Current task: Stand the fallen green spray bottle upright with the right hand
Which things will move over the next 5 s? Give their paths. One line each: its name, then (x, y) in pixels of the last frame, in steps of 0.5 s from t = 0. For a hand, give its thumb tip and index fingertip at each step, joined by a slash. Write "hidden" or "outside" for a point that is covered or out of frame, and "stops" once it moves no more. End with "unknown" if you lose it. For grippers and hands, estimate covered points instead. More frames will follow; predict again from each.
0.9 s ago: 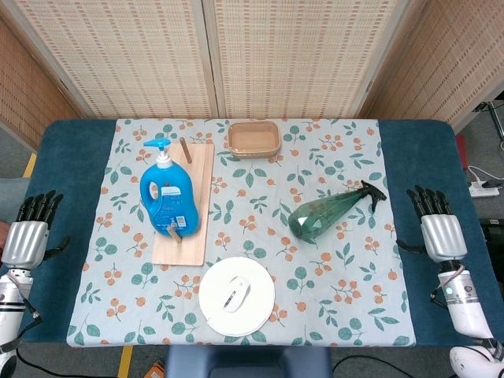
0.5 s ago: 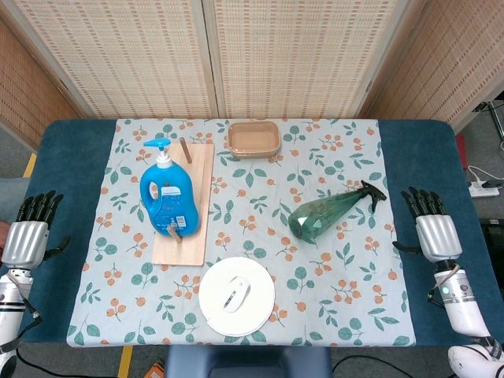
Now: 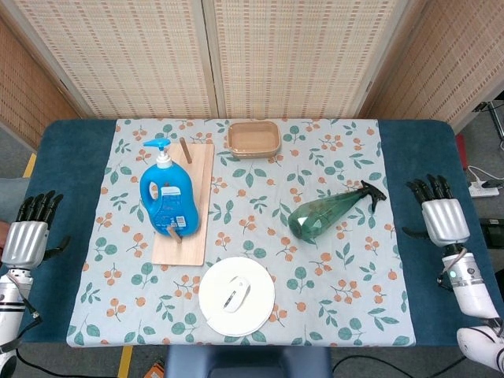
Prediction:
green spray bottle: (329, 211) (329, 211) (329, 211) (329, 211) (329, 211) (328, 212) (334, 204) (360, 191) (371, 177) (378, 169) (372, 165)
right robot hand: (402, 229)/(406, 183) (377, 225)/(373, 185) (367, 217)/(360, 181) (358, 212)/(352, 179) (349, 214)/(344, 183) (348, 216)/(344, 187) (354, 208)/(350, 179) (376, 193)/(366, 165) (389, 176)/(377, 151) (397, 168)/(383, 147) (387, 166)/(374, 148)

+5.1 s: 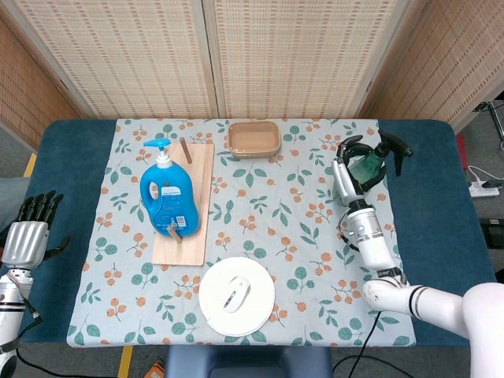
green spray bottle: (370, 165) (361, 166) (354, 169) (351, 171) (350, 172) stops
right robot hand: (384, 165)/(372, 148) (375, 167)/(361, 150) (369, 171)/(356, 154) (367, 173)/(354, 157) (367, 175)/(347, 146) (355, 177)/(320, 140) (336, 193)/(299, 155) (312, 200)/(281, 152) (332, 220)/(314, 159) (427, 215)/(471, 194) (443, 231)/(491, 196)

